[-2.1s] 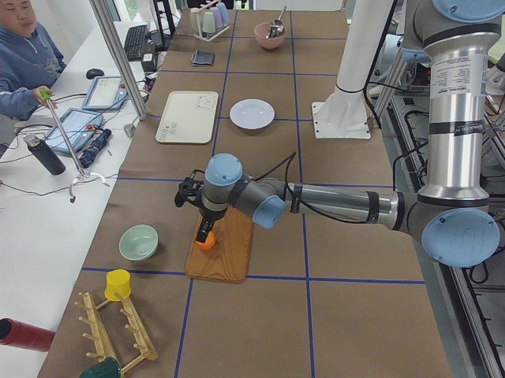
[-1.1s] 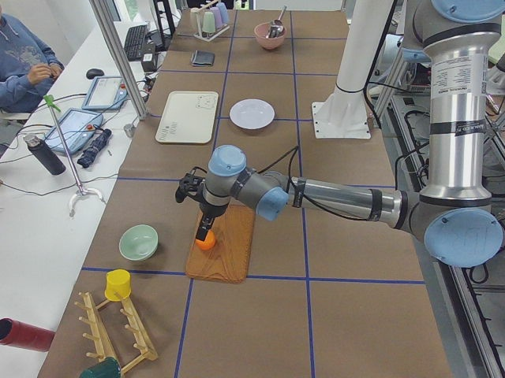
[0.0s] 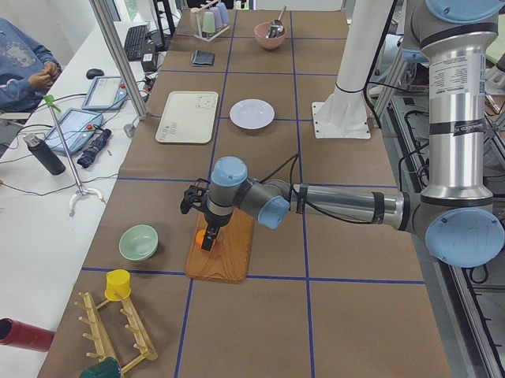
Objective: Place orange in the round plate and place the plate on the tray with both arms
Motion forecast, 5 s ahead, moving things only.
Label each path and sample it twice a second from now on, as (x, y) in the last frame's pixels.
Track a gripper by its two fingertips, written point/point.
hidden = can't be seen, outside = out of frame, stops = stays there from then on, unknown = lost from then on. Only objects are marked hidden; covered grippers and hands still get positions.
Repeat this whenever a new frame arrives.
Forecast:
orange: (206, 241) (206, 241) (206, 241) (206, 241) (211, 217) (218, 183) (225, 153) (235, 138) (244, 123) (251, 111) (248, 113)
robot's left gripper: (206, 248)/(216, 226) (202, 252)/(211, 231) (196, 245)/(205, 225) (197, 247)/(206, 228) (202, 248)/(209, 232) (203, 221)/(208, 205) (230, 153)/(231, 141) (250, 121)/(249, 111) stops
robot's right gripper: (242, 8)/(239, 1) (242, 8)/(239, 1) (243, 9)/(239, 1) (243, 9)/(239, 1) (242, 9)/(239, 1) (242, 10)/(239, 2) (239, 13)/(237, 6) (238, 18)/(236, 11) (238, 26)/(236, 18) (243, 50)/(242, 45) (249, 73)/(250, 69)

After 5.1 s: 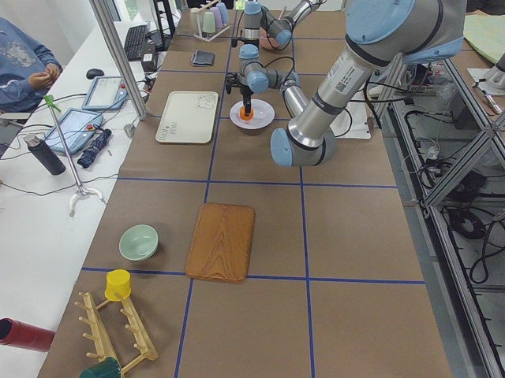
robot's left gripper: (247, 117)/(246, 106) (243, 117)/(241, 103) (234, 119)/(233, 103) (224, 122)/(225, 107) (222, 125)/(223, 109) (217, 138)/(220, 122) (215, 140)/(218, 124) (214, 140)/(217, 124) (211, 145)/(215, 129) (202, 159)/(208, 142) (198, 166)/(204, 148)
robot's right gripper: (250, 77)/(251, 73) (251, 89)/(253, 86) (251, 95)/(254, 93) (252, 97)/(256, 99) (254, 99)/(258, 103) (254, 102)/(257, 105) (257, 106)/(259, 108) (258, 106)/(258, 107) (253, 99)/(253, 99) (242, 92)/(242, 93) (220, 93)/(221, 93)

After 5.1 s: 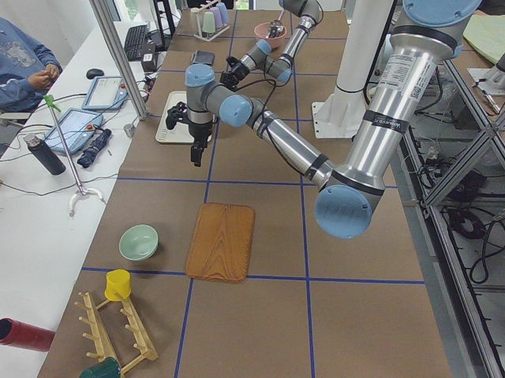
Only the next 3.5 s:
robot's left gripper: (198, 166)/(204, 149) (198, 165)/(205, 148) (197, 165)/(204, 148) (197, 165)/(203, 148) (197, 171)/(205, 154) (198, 179)/(208, 162) (199, 189)/(210, 172) (203, 198)/(212, 179)
robot's right gripper: (217, 94)/(218, 94) (209, 98)/(209, 98) (205, 98)/(208, 102) (216, 86)/(225, 96) (234, 75)/(241, 79) (228, 47)/(230, 45) (228, 25)/(226, 20) (232, 17)/(229, 11)

